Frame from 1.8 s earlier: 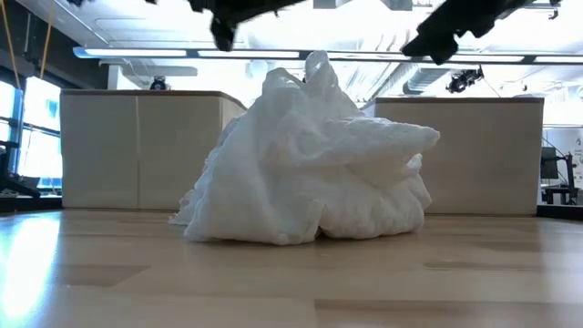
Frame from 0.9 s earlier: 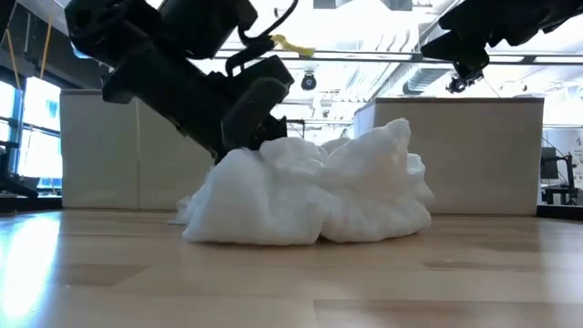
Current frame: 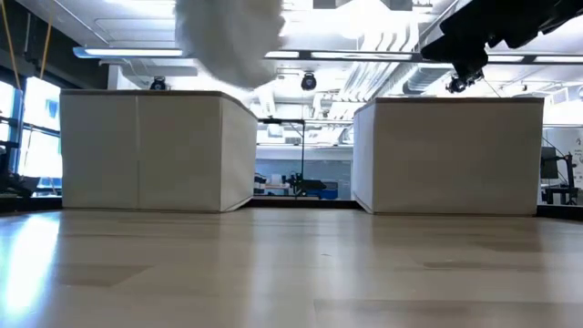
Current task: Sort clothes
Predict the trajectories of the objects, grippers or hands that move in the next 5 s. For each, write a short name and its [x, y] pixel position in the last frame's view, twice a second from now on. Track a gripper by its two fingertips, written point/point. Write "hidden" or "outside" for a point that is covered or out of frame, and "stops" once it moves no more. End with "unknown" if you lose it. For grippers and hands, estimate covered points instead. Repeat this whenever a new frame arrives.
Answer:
beige fabric bin: [158, 151] [158, 151] [158, 151] [158, 151] [158, 151] [150, 147] [142, 143] [148, 146] stops
robot's left gripper: outside [188, 115]/[188, 116] [191, 169]/[195, 170] [204, 76]/[217, 70] [181, 95]/[177, 96] [169, 129]/[168, 129] [188, 112]/[188, 112] [203, 119]/[200, 120] [236, 36]/[240, 30] outside outside
robot's right gripper: [439, 33]/[421, 54] [435, 57]/[418, 75] [435, 58]/[418, 76] [431, 60]/[421, 76] [446, 19]/[434, 41] [448, 21]/[435, 43] [448, 22]/[436, 44] [453, 39]/[441, 59] [448, 47]/[443, 49] [450, 124]/[446, 122] [439, 101]/[438, 102]

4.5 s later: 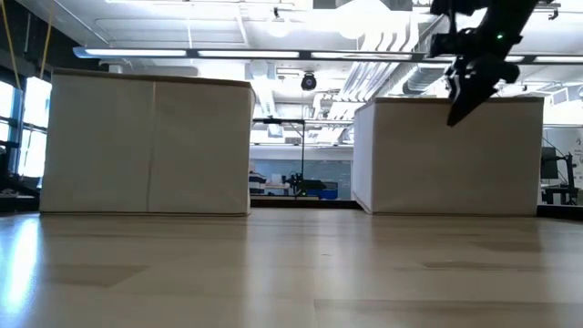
beige fabric bin: [448, 156] [444, 154] [440, 152] stops
robot's left gripper: outside outside [162, 35]/[169, 34] [134, 85]/[139, 93] [98, 103]/[104, 109] [151, 53]/[158, 50] outside [140, 30]/[140, 15] [178, 12]/[177, 8] outside [152, 61]/[152, 61]
robot's right gripper: [450, 124]/[446, 122] [439, 101]/[438, 102] [409, 121]/[408, 121] [424, 62]/[414, 65] [506, 60]/[484, 70] [508, 142]/[502, 136] [504, 54]/[493, 59] outside/[503, 11] [495, 5]/[481, 21] [501, 22]/[484, 40] [504, 21]/[485, 37]

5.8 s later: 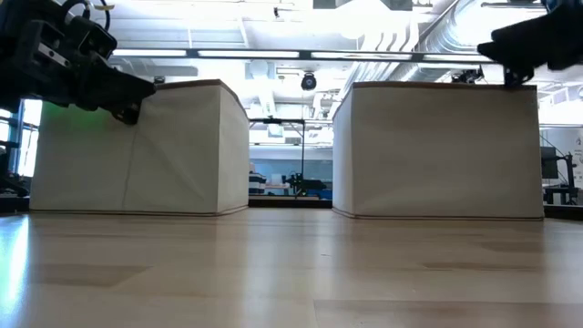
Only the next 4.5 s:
robot's right gripper: [489, 41]/[477, 51] [485, 27]/[475, 36] [474, 70]/[467, 75] [466, 84]/[460, 88] stops

